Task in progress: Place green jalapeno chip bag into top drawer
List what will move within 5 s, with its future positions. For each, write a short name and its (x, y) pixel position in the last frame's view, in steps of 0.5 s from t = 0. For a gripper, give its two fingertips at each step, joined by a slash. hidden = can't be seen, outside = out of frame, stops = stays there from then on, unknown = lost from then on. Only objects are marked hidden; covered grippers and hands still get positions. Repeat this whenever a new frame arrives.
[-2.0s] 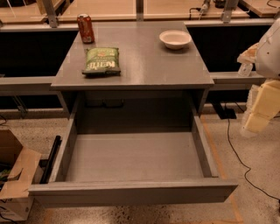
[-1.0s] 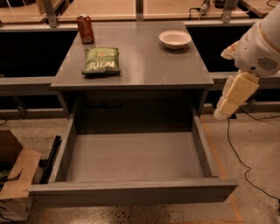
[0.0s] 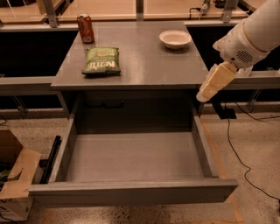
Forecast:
green jalapeno chip bag: (102, 61) (102, 61) (102, 61) (102, 61) (102, 61) (102, 61) (102, 61) (99, 61) (95, 60) (93, 61) (91, 61)
robot gripper with yellow fingers: (200, 98)/(214, 46) (175, 85)/(188, 39) (154, 75)/(165, 38) (142, 70)/(155, 35) (135, 73)/(148, 40) (125, 77)/(139, 48) (115, 79)/(129, 53) (101, 74)/(113, 50) (88, 70)/(101, 45) (84, 73)/(96, 49) (84, 70)/(91, 54)

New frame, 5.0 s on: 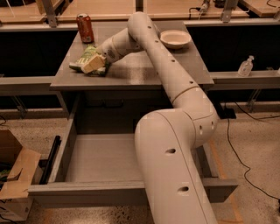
robot gripper with yellow fingers: (84, 70)/(91, 54) (84, 66)/(87, 58) (83, 65)/(86, 59) (83, 65)/(86, 59) (83, 65)/(86, 59) (83, 65)/(86, 59) (84, 64)/(87, 58) (84, 64)/(87, 58) (85, 63)/(87, 57) (86, 64)/(89, 58) (87, 68)/(90, 62)

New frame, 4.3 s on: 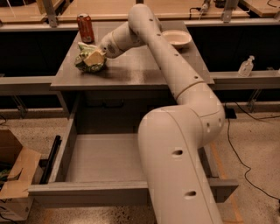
green jalapeno chip bag: (91, 59) (92, 63) (94, 66) (95, 69) (95, 69) (95, 69) (95, 69) (97, 69) stops
robot gripper with yellow fingers: (86, 63)/(88, 57) (87, 67)/(90, 61) (88, 71)/(91, 65) (89, 74)/(91, 68) (89, 74)/(91, 68) (89, 74)/(91, 68) (89, 74)/(91, 68) (87, 80)/(95, 61) (86, 86)/(100, 54) (88, 87)/(102, 54) (90, 87)/(105, 55)

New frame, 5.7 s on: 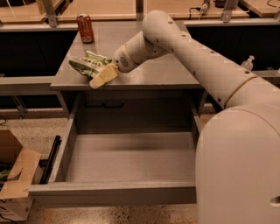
green jalapeno chip bag: (92, 67) (82, 67) (82, 67) (83, 67) (84, 67) (84, 67) (84, 67) (84, 67) (80, 67) (74, 67) (75, 65)
robot gripper with yellow fingers: (93, 85)/(105, 59) (96, 82)/(101, 68) (98, 77)/(100, 70) (98, 73)/(100, 66) (95, 71)/(99, 61) (92, 70)/(98, 55) (90, 72)/(101, 47) (88, 76)/(100, 50) (85, 77)/(94, 56) (84, 71)/(88, 61) (87, 67)/(89, 61)

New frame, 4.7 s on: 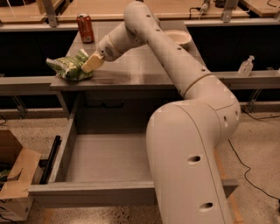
green jalapeno chip bag: (72, 67) (77, 65) (82, 63) (85, 66) (98, 87) (95, 96) (98, 113) (103, 135) (105, 157) (111, 165) (113, 167)
robot gripper with yellow fingers: (83, 69)/(86, 63) (89, 65)/(91, 60) (95, 62)/(97, 57) (99, 64)/(100, 60) (112, 84)/(112, 80) (109, 93)/(110, 88) (112, 110)/(113, 105) (116, 133)/(117, 128) (118, 155)/(119, 151) (116, 163)/(122, 153) (111, 158)/(124, 145)

